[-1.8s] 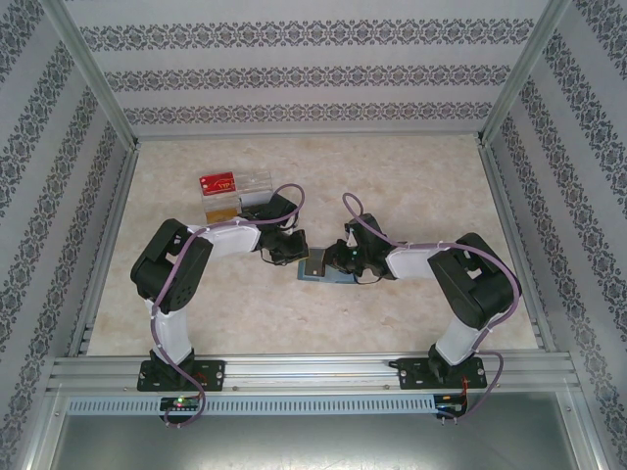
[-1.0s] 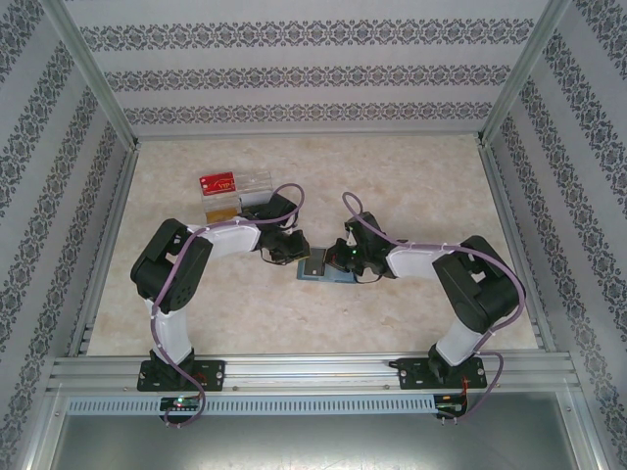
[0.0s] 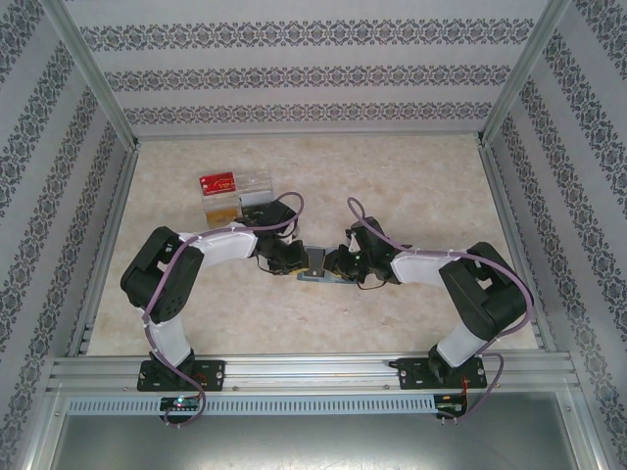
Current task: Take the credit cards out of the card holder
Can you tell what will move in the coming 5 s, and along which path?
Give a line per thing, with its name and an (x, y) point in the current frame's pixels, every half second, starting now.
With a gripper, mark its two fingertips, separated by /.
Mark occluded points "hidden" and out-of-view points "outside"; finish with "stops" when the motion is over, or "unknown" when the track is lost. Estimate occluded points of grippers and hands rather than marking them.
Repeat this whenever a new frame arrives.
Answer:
black credit card: (315, 262) (315, 261) (316, 261) (324, 262) (326, 262) (331, 263) (332, 263) (332, 263) (331, 259) (331, 239) (330, 220)
robot's left gripper: (307, 271)/(310, 270) (308, 274)/(310, 273) (307, 273)/(312, 271) (311, 268)/(314, 267) (314, 268)/(316, 268) (317, 264)/(319, 264) (325, 257)/(326, 256) (324, 261)/(324, 261) (324, 262)/(324, 261) (320, 260)/(329, 257) (306, 226)/(325, 217)
robot's right gripper: (323, 265)/(327, 268) (320, 268)/(324, 270) (325, 269)/(325, 269) (333, 269)/(333, 270) (334, 271)/(334, 271) (340, 271)/(340, 271) (340, 271)/(340, 271) (336, 267)/(341, 270) (338, 267)/(338, 267) (349, 263)/(349, 263) (345, 232)/(345, 232)

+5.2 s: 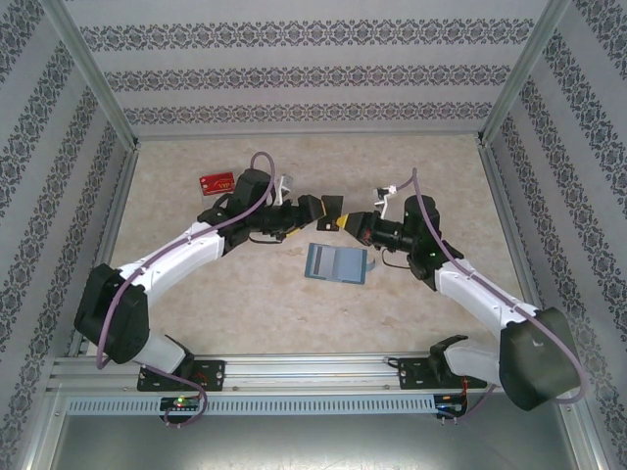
black credit card: (330, 212) (322, 206) (321, 205) (290, 197) hidden hidden (259, 211) stops
robot's left gripper: (307, 227)/(326, 215) (318, 219)/(325, 212) (320, 211)/(320, 211) (290, 204)/(290, 204) (276, 205)/(276, 205) (260, 216)/(260, 216) (256, 210)/(256, 210) (256, 210)/(256, 210) (253, 201)/(255, 209) (238, 171)/(246, 179) (212, 195)/(231, 198)
robot's right gripper: (338, 220)/(338, 220) (330, 213)/(330, 213) (329, 213)/(330, 215) (331, 211)/(352, 219) (341, 210)/(364, 219) (341, 214)/(364, 222) (341, 217)/(363, 227) (340, 217)/(362, 227) (340, 217)/(361, 228) (325, 235)/(348, 241) (320, 262)/(342, 261)

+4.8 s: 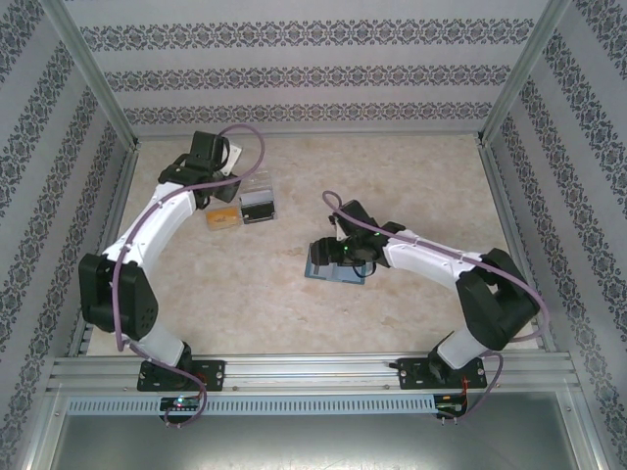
robot's left gripper: (219, 178)/(234, 185) (209, 209)/(231, 206) (247, 231)/(266, 222) (298, 264)/(308, 260) (314, 267)/(319, 265) (314, 269)/(321, 266) (316, 268)/(323, 266) (323, 269)/(330, 267) (313, 265)/(321, 262) (307, 267)/(314, 264) (311, 270)/(318, 267)
robot's right gripper: (315, 255)/(336, 255) (326, 268)/(347, 266) (332, 266)/(345, 265) (334, 265)/(344, 264) (334, 264)/(343, 263) (334, 263)/(343, 263) (334, 263)/(343, 263) (334, 262)/(343, 263) (334, 262)/(349, 262) (327, 262)/(339, 262) (332, 262)/(339, 262)

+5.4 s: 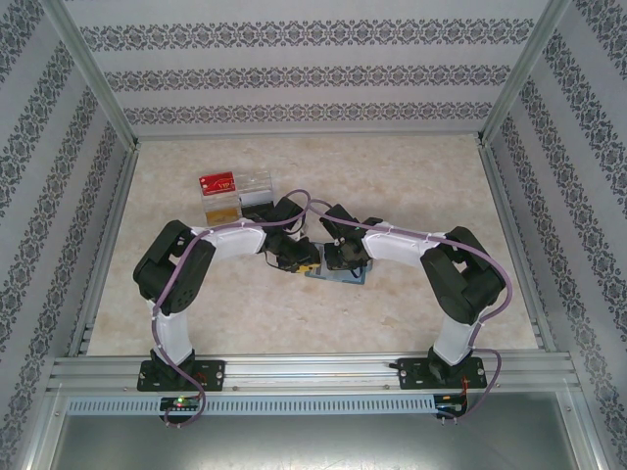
white credit card: (324, 260) (324, 260) (327, 260) (331, 259) (338, 260) (345, 260) (350, 260) (349, 260) (347, 259) (343, 258) (336, 257)
robot's left gripper: (314, 270)/(321, 267) (315, 270)/(322, 268) (319, 270)/(319, 270) (330, 265)/(338, 262) (346, 264)/(357, 258) (348, 262)/(362, 254) (342, 262)/(355, 254) (337, 261)/(347, 255) (338, 263)/(347, 257) (340, 261)/(347, 258) (345, 261)/(348, 259)
robot's right gripper: (332, 262)/(339, 262) (332, 261)/(338, 262) (332, 258)/(342, 259) (342, 243)/(356, 246) (358, 241)/(372, 246) (359, 243)/(373, 247) (361, 250)/(369, 252) (359, 260)/(365, 261) stops

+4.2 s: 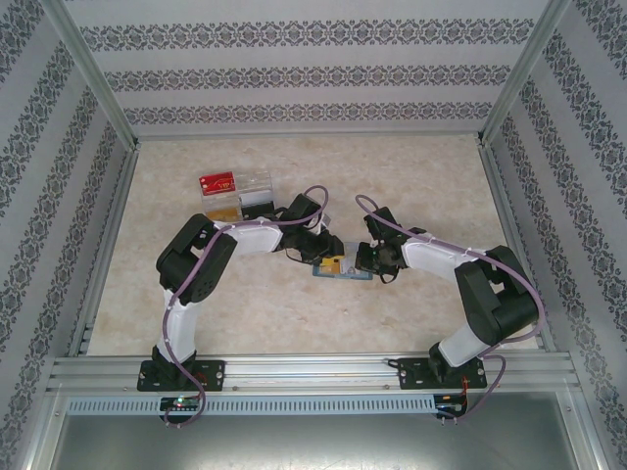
white credit card: (347, 258) (340, 258) (333, 257) (326, 256) (312, 232) (312, 219) (303, 211) (290, 203) (278, 196) hidden (259, 192)
robot's left gripper: (339, 262)/(346, 258) (341, 262)/(347, 258) (345, 261)/(346, 260) (323, 256)/(323, 256) (305, 236)/(305, 236) (306, 220)/(306, 220) (301, 218)/(303, 215) (302, 208)/(302, 208) (281, 202)/(282, 201) (260, 181)/(260, 181) (262, 183)/(262, 183)
robot's right gripper: (359, 263)/(364, 264) (359, 263)/(364, 264) (359, 263)/(364, 264) (354, 257)/(363, 259) (324, 225)/(338, 231) (314, 209)/(318, 214) (312, 204)/(313, 205) (310, 202)/(311, 204) (324, 209)/(342, 223) (330, 214)/(353, 223) (338, 219)/(361, 228)

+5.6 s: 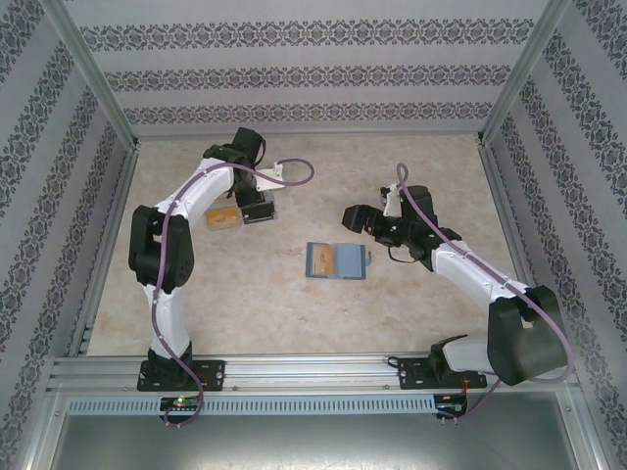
robot's left gripper: (257, 197)/(258, 197) (263, 196)/(263, 196) (260, 194)/(261, 200) (258, 185)/(259, 193) (258, 171)/(262, 181) (247, 183)/(261, 189) (281, 227)/(297, 226) (308, 256)/(319, 254) (313, 261)/(317, 260) stops
robot's right gripper: (342, 216)/(364, 226) (342, 217)/(364, 227) (344, 217)/(365, 227) (344, 217)/(365, 228) (344, 221)/(365, 231) (329, 242)/(349, 249) (330, 255)/(340, 259) (331, 257)/(336, 259) stops

